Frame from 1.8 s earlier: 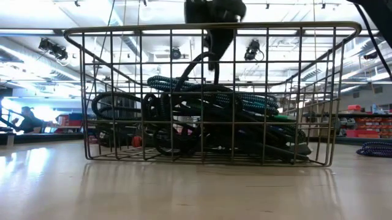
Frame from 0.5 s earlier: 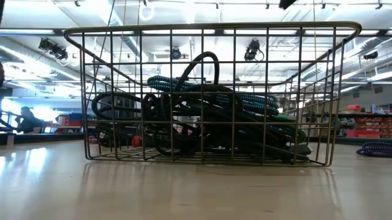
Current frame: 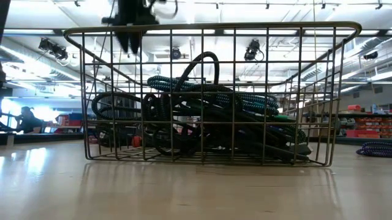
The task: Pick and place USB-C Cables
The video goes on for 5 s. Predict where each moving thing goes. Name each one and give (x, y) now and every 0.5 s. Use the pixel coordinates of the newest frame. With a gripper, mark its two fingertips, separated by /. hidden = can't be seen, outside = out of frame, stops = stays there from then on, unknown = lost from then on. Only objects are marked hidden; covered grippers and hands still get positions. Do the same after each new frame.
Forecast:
gray braided cable bundle: (113, 136) (113, 136) (113, 136) (113, 136) (113, 136) (113, 136) (121, 123) (142, 72) (159, 4) hidden hidden
robot's left gripper: (128, 51)/(137, 53) (115, 101)/(125, 102) (111, 123)/(122, 123) (108, 127)/(118, 127) (104, 133)/(115, 133) (98, 143)/(109, 143) (113, 135)/(114, 135) (156, 62)/(157, 61) (172, 1)/outside outside outside
robot's right gripper: outside outside outside (270, 4)/(273, 6) (265, 9)/(268, 11) (264, 6)/(266, 9) stops

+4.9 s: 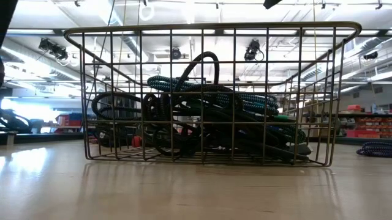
gray braided cable bundle: hidden hidden (218, 54) (213, 87) hidden hidden hidden hidden hidden hidden hidden
robot's left gripper: outside (187, 27)/(187, 26) (196, 57)/(196, 56) (204, 91)/(204, 91) (209, 110)/(209, 110) (210, 114)/(211, 114) (208, 115)/(209, 112) (214, 76)/(217, 68) (174, 67)/(180, 66) (135, 104)/(141, 106) (131, 133)/(138, 135)

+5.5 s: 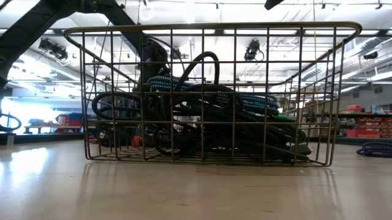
pink braided cable bundle: (116, 139) (119, 137) (135, 112) (156, 6) hidden (184, 24) (209, 87) (206, 112) (203, 122) (202, 126) (202, 130)
robot's left gripper: (126, 140)/(133, 143) (128, 146)/(131, 147) (138, 113)/(139, 113) (168, 9)/(169, 9) outside (212, 19)/(212, 19) (223, 89)/(224, 89) (219, 117)/(218, 117) (226, 118)/(226, 118) (231, 106)/(230, 103) (205, 61)/(207, 57)

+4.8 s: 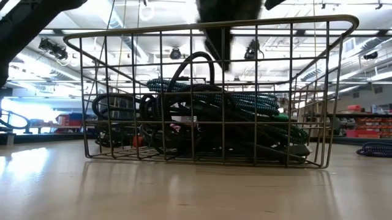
purple braided cable bundle: (379, 150) (379, 150) (379, 150) (379, 150) (379, 150) (379, 150) (379, 150) (379, 150) (379, 150) (380, 150) (376, 133)
robot's left gripper: (230, 75)/(231, 69) (188, 47)/(192, 42) (185, 48)/(188, 44) (168, 25)/(173, 20) (123, 36)/(127, 33) (83, 69)/(85, 66) (87, 70)/(88, 65) (95, 69)/(97, 64) (94, 68)/(96, 63) (94, 67)/(96, 61) (101, 66)/(104, 59)
robot's right gripper: (265, 6)/(268, 9) (266, 7)/(268, 9) (267, 8)/(269, 10) (267, 8)/(268, 10) (266, 8)/(268, 10) (267, 6)/(269, 9) (279, 15)/(281, 22) (343, 55)/(344, 61) outside outside outside

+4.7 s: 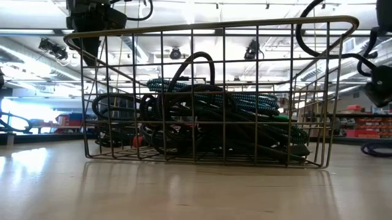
purple braided cable bundle: (381, 150) (372, 122) hidden hidden hidden hidden (180, 1) (180, 1) (182, 10) (185, 21) (164, 34)
robot's left gripper: (94, 67)/(96, 61) (112, 61)/(115, 53) (168, 14)/outside outside outside outside outside outside outside (200, 22)/(200, 20) (184, 29)/(184, 27)
robot's right gripper: outside outside (314, 19)/(315, 21) outside outside outside outside outside outside outside outside

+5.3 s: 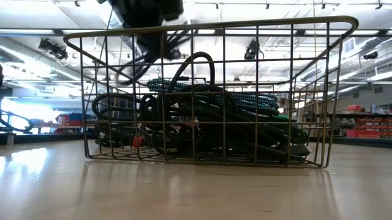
wire basket: (209, 93) (209, 93) (209, 93) (209, 93) (209, 93) (209, 93) (209, 93) (209, 93) (209, 93) (215, 91) (218, 90)
purple braided cable bundle: (153, 56) (178, 43) (184, 83) (187, 108) (187, 111) (186, 119) (186, 119) (186, 119) (186, 119) (194, 119) (200, 119)
dark olive cable bundle: (116, 139) (116, 139) (116, 139) (116, 139) (116, 139) (116, 139) (116, 139) (116, 139) (116, 139) (118, 139) (127, 137)
robot's left gripper: (175, 55)/(175, 53) (188, 52)/(187, 50) (193, 84)/(192, 82) (188, 112)/(188, 111) (192, 113)/(189, 109) (221, 66)/(222, 57) (179, 56)/(181, 51) (132, 82)/(132, 79) (106, 99)/(106, 97) (99, 126)/(95, 124) (112, 126)/(108, 126)

